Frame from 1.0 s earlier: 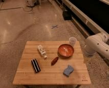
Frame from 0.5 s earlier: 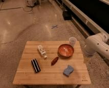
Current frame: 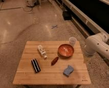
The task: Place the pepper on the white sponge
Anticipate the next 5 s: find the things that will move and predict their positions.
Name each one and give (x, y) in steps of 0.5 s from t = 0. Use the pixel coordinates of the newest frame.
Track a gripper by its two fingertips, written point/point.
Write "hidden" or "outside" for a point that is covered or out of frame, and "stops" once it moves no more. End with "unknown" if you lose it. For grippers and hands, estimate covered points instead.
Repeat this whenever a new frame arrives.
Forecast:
dark red pepper: (55, 61) (55, 61) (55, 61) (55, 61) (55, 61) (55, 61) (55, 61) (55, 61) (55, 61) (55, 61) (59, 62)
robot's right gripper: (84, 62)/(81, 52) (84, 62)/(81, 52) (84, 62)/(81, 52) (84, 62)/(81, 52) (77, 61)/(74, 51) (67, 61)/(63, 52) (60, 62)/(55, 54) (57, 63)/(52, 56) (57, 64)/(51, 57) (55, 61)/(53, 59) (60, 59)/(59, 59)

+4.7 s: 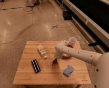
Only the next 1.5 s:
dark red pepper: (56, 60) (61, 63) (67, 66) (72, 68)
robot's right gripper: (56, 60)/(55, 59) (63, 59)/(63, 59) (70, 63)/(70, 62) (73, 71)/(68, 65)

